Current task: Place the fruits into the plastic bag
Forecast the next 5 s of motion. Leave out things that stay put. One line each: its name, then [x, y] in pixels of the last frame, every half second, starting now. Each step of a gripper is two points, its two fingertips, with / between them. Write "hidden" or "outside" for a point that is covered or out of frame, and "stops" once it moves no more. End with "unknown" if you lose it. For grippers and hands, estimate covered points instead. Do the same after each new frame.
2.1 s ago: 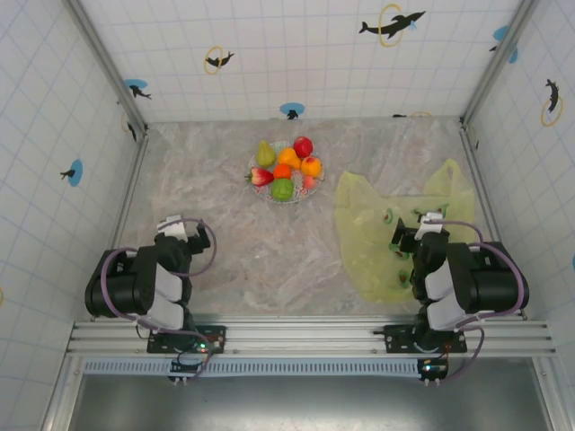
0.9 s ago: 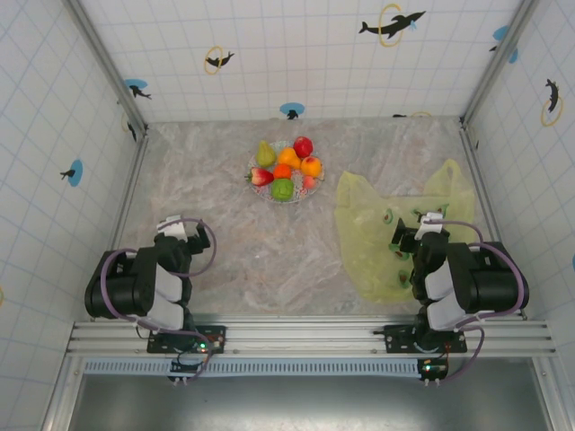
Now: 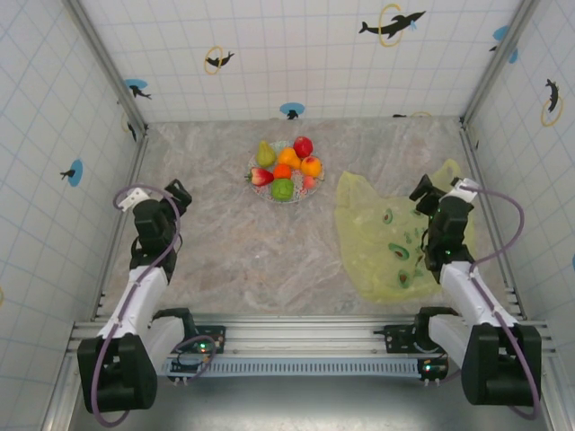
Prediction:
yellow-green plastic bag: [404, 235] [404, 235] [404, 235] [405, 235] [406, 234] [402, 223] [397, 209] [385, 191] [362, 174] [358, 201] [370, 203]
robot's left gripper: [157, 202]/[177, 181] [210, 187]/[231, 176] [281, 205]/[305, 205] [324, 215]/[345, 217] [341, 220]/[348, 220] [348, 219]/[348, 219] [322, 223]/[336, 228] [298, 180]/[320, 194] [290, 145]/[321, 162] [283, 149]/[313, 167] [307, 160]/[313, 165]
robot's right gripper: [425, 176]/[454, 192] [372, 191]/[402, 198] [374, 206]/[403, 211] [377, 195]/[403, 203] [400, 191]/[427, 207] [408, 195]/[415, 199] [402, 170]/[402, 170] [382, 156]/[382, 156] [371, 143]/[372, 143] [372, 156]/[372, 156] [374, 163]/[374, 163]

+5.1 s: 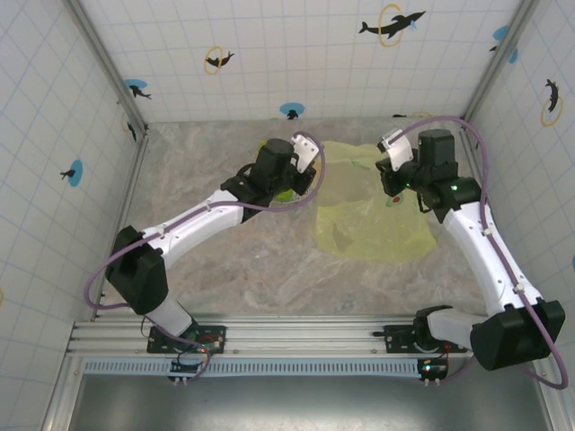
yellow-green plastic bag: [373, 203] [374, 208] [377, 220] [377, 215] [375, 204] [376, 200] [377, 205] [379, 212] stops
robot's left gripper: [312, 161]/[314, 163] [334, 161]/[334, 161] [337, 168]/[337, 168] [319, 165]/[319, 165] [324, 170]/[324, 170] [319, 168]/[319, 168] [305, 172]/[318, 174] [306, 179]/[320, 183] [322, 182]/[322, 182] [331, 183]/[331, 183] [317, 176]/[317, 176]
robot's right gripper: [377, 165]/[377, 164] [372, 175]/[394, 167] [356, 199]/[391, 194] [403, 168]/[432, 166] [377, 180]/[398, 174] [393, 177]/[394, 177] [398, 175]/[399, 175] [385, 185]/[385, 185] [386, 189]/[389, 189] [378, 192]/[395, 188] [392, 195]/[393, 195]

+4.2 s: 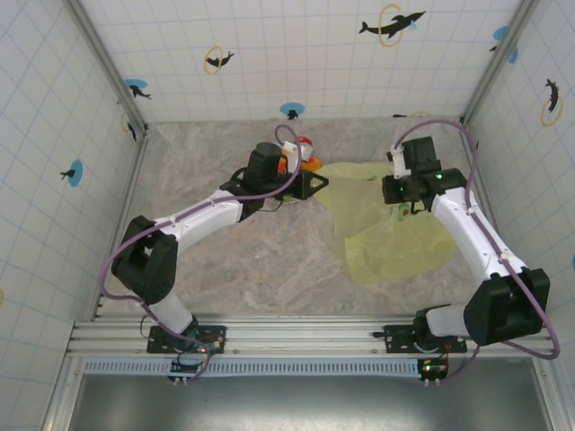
yellow-green plastic bag: [385, 221] [382, 218] [379, 215] [381, 217] [383, 216] [383, 215] [382, 216] [382, 216] [382, 216] [386, 221] [374, 227]
round green fruit: [282, 189] [282, 189] [282, 189] [282, 189] [282, 189] [282, 189] [281, 190] [280, 192] [289, 217] [331, 213] [345, 206]
robot's left gripper: [327, 182]/[327, 182] [330, 183]/[330, 183] [306, 170]/[310, 170] [291, 175]/[310, 175] [265, 179]/[285, 176] [264, 190]/[289, 187] [272, 188]/[295, 186] [276, 191]/[293, 189] [280, 218]/[298, 221] [327, 212]/[341, 226] [337, 199]/[351, 215]
robot's right gripper: [384, 190]/[395, 188] [386, 192]/[394, 190] [387, 192]/[387, 192] [384, 192]/[384, 193] [386, 185]/[386, 186] [384, 187]/[385, 187] [383, 188]/[383, 188] [382, 188]/[383, 188] [381, 188]/[381, 188] [379, 192]/[379, 192] [367, 194]/[367, 194]

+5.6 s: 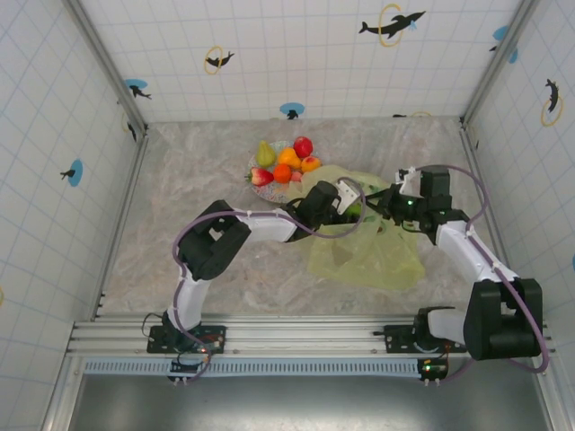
yellow-green plastic bag: [361, 228] [368, 229] [374, 229] [373, 232] [374, 231] [376, 230] [376, 228] stops
round green fruit: [353, 211] [358, 212] [361, 211] [363, 209] [364, 207] [364, 206] [366, 204] [369, 201] stops
robot's left gripper: [349, 207]/[362, 221] [347, 202]/[365, 220] [327, 208]/[343, 226] [293, 231]/[311, 243] [302, 237]/[317, 242] [319, 242]/[323, 244] [319, 223]/[327, 226] [280, 200]/[299, 206] [243, 171]/[268, 174] [242, 173]/[266, 182] [245, 170]/[266, 183]
robot's right gripper: [362, 199]/[362, 199] [367, 197]/[368, 198] [373, 201]/[373, 202] [373, 202]/[373, 202] [373, 202]/[373, 202] [373, 202]/[373, 202] [383, 196]/[383, 196] stops

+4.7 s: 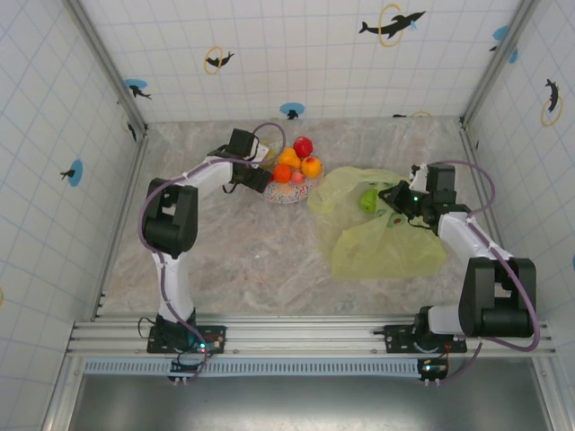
red strawberry-shaped fruit: [261, 177] [261, 176] [260, 176] [254, 179] [302, 202] [352, 223] [357, 222] [364, 221] [369, 224] stops
robot's left gripper: [243, 172]/[266, 183] [248, 168]/[267, 182] [253, 173]/[266, 183] [246, 180]/[261, 186] [306, 237]/[317, 251] [343, 217]/[354, 233] [351, 217]/[361, 232] [365, 219]/[376, 232] [361, 218]/[376, 235] [339, 215]/[354, 233] [323, 225]/[336, 243]
robot's right gripper: [379, 193]/[379, 193] [379, 196]/[380, 196] [380, 197]/[380, 197] [380, 197]/[380, 197] [377, 202]/[377, 202] [373, 201]/[373, 201] [367, 203]/[367, 204] [371, 196]/[371, 196] [372, 199]/[372, 200] [375, 206]/[375, 206] [375, 207]/[375, 207]

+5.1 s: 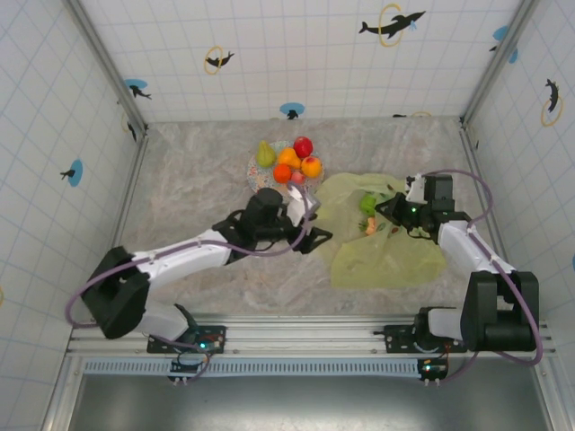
small dark orange tangerine: [282, 173] [282, 173] [282, 173] [282, 173] [282, 173] [296, 201] [311, 229] [332, 228] [352, 220] [353, 229] [357, 230]
robot's left gripper: [317, 218]/[331, 236] [263, 159]/[285, 160] [268, 167]/[289, 166] [272, 173]/[293, 172] [276, 173]/[292, 172] [270, 178]/[284, 178] [292, 224]/[306, 230] [332, 220]/[344, 230] [347, 216]/[359, 227] [352, 227]/[363, 237] [363, 225]/[376, 234]
robot's right gripper: [375, 207]/[376, 207] [375, 205]/[376, 205] [375, 203]/[375, 204] [376, 203]/[376, 203] [376, 202]/[376, 203] [377, 202]/[377, 203] [377, 203]/[377, 203] [372, 206]/[373, 206] [364, 205]/[364, 205] [362, 199]/[362, 199] [364, 194]/[364, 195]

